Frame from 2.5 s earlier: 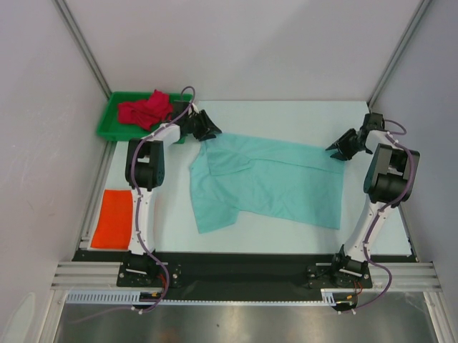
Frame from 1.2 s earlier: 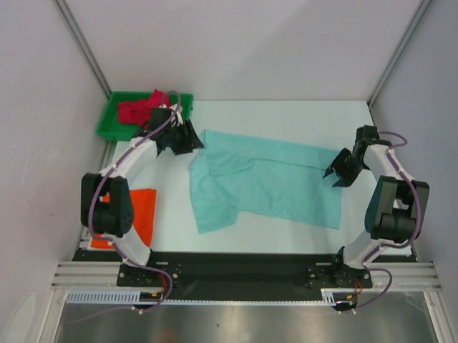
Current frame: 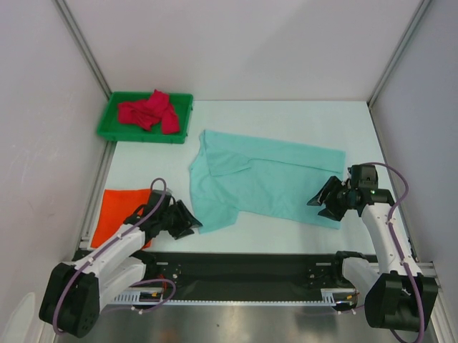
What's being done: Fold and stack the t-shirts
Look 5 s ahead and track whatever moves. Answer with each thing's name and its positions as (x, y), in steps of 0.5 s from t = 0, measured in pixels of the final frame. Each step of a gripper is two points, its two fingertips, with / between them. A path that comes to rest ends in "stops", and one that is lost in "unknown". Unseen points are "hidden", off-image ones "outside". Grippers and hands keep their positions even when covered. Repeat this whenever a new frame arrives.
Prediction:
teal t-shirt: (263, 179) (263, 179) (263, 179) (265, 178) (266, 178) (268, 177) (268, 176) (267, 172) (266, 166) stops
robot's left gripper: (193, 231)/(201, 225) (197, 230)/(203, 225) (200, 228)/(200, 228) (200, 209)/(200, 209) (207, 208)/(207, 208) (211, 199)/(211, 199) (210, 196)/(210, 196) (220, 165)/(220, 165) (219, 135)/(219, 135) (217, 131)/(217, 131) (216, 130)/(216, 130)
robot's right gripper: (309, 203)/(319, 212) (308, 204)/(318, 213) (307, 208)/(317, 218) (317, 215)/(325, 227) (330, 220)/(336, 232) (333, 223)/(337, 230) (335, 226)/(335, 226) (339, 203)/(339, 203) (338, 189)/(338, 189) (338, 180)/(338, 180) (335, 177)/(335, 177)

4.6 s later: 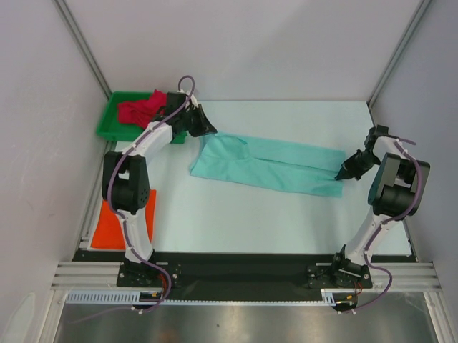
robot's left gripper: (216, 131)/(216, 131) (217, 131)/(217, 131) (217, 132)/(217, 132) (219, 130)/(219, 130) (211, 128)/(217, 126) (210, 153)/(215, 151) (209, 168)/(212, 166) (199, 154)/(206, 152) (193, 172)/(203, 169) (186, 176)/(200, 170) (194, 184)/(202, 176)
robot's right gripper: (337, 179)/(337, 179) (335, 175)/(335, 175) (336, 175)/(336, 175) (337, 175)/(337, 175) (338, 162)/(346, 171) (315, 170)/(319, 173) (329, 188)/(333, 191) (338, 183)/(347, 190) (333, 188)/(344, 197) (330, 191)/(341, 202) (334, 193)/(343, 205)

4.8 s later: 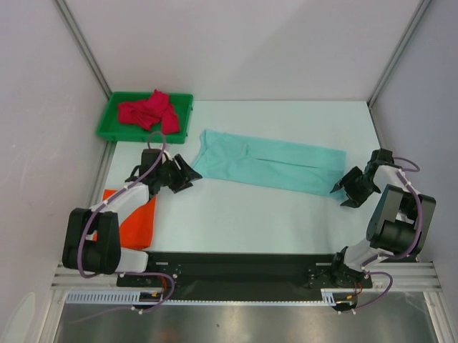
teal t-shirt: (266, 163) (266, 163) (268, 163) (271, 163) (277, 162) (274, 163) (263, 169) (252, 173) stops
robot's left gripper: (192, 183)/(201, 176) (193, 182)/(203, 171) (196, 173)/(201, 167) (203, 161)/(203, 161) (214, 146)/(214, 146) (225, 130)/(225, 130) (234, 114)/(234, 114) (208, 113)/(220, 110) (210, 141)/(223, 142) (227, 201)/(230, 201) (230, 220)/(232, 220)
robot's right gripper: (332, 192)/(342, 203) (335, 193)/(344, 204) (335, 194)/(343, 204) (336, 195)/(340, 201) (336, 198)/(336, 198) (309, 215)/(309, 215) (266, 232)/(266, 232) (223, 227)/(231, 231) (244, 222)/(256, 225) (275, 213)/(280, 217) (283, 225)/(287, 227)

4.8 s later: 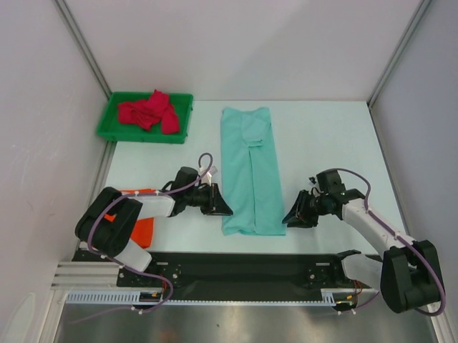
robot's left gripper: (231, 213)/(233, 213) (226, 229)/(228, 229) (232, 218)/(235, 217) (235, 233)/(239, 232) (209, 206)/(227, 205) (212, 228)/(222, 224) (219, 233)/(225, 229) (221, 234)/(227, 231) (223, 234)/(228, 231) (224, 234)/(227, 232) (224, 232)/(224, 232)

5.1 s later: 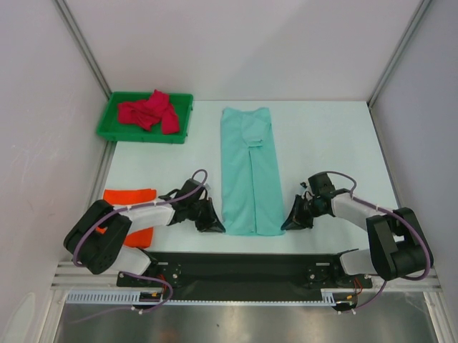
teal t-shirt: (251, 174) (250, 161) (250, 152) (250, 150) stops
robot's left gripper: (225, 230)/(225, 230) (230, 187)/(230, 187) (227, 160)/(227, 160) (226, 154)/(226, 154) (226, 151)/(226, 151) (223, 149)/(226, 146) (216, 140)/(223, 136) (238, 154)/(243, 152) (237, 153)/(242, 150) (232, 141)/(237, 137) (236, 153)/(241, 150)
robot's right gripper: (282, 228)/(282, 228) (276, 185)/(276, 185) (273, 158)/(273, 158) (274, 154)/(274, 154) (274, 152)/(274, 152) (274, 146)/(276, 148) (288, 137)/(294, 143) (262, 158)/(263, 160) (263, 146)/(264, 148) (278, 135)/(279, 137) (268, 140)/(271, 143)

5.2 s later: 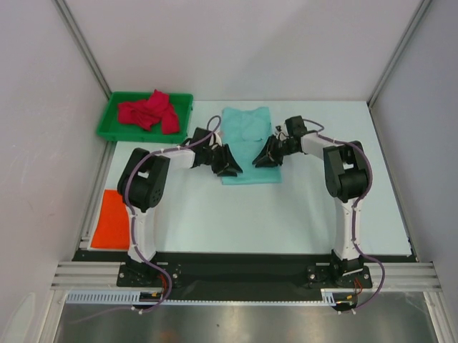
robot's left gripper: (237, 174)/(242, 171) (231, 171)/(236, 169) (226, 186)/(230, 182) (223, 173)/(229, 170) (234, 157)/(238, 152) (224, 144)/(228, 140) (208, 166)/(215, 161) (217, 194)/(222, 185) (223, 195)/(225, 186) (225, 189)/(226, 182) (225, 187)/(226, 182)
robot's right gripper: (254, 163)/(257, 166) (277, 167)/(279, 170) (260, 177)/(262, 179) (278, 162)/(280, 165) (268, 145)/(269, 149) (282, 134)/(283, 138) (293, 149)/(299, 158) (280, 180)/(286, 189) (280, 178)/(284, 185) stops

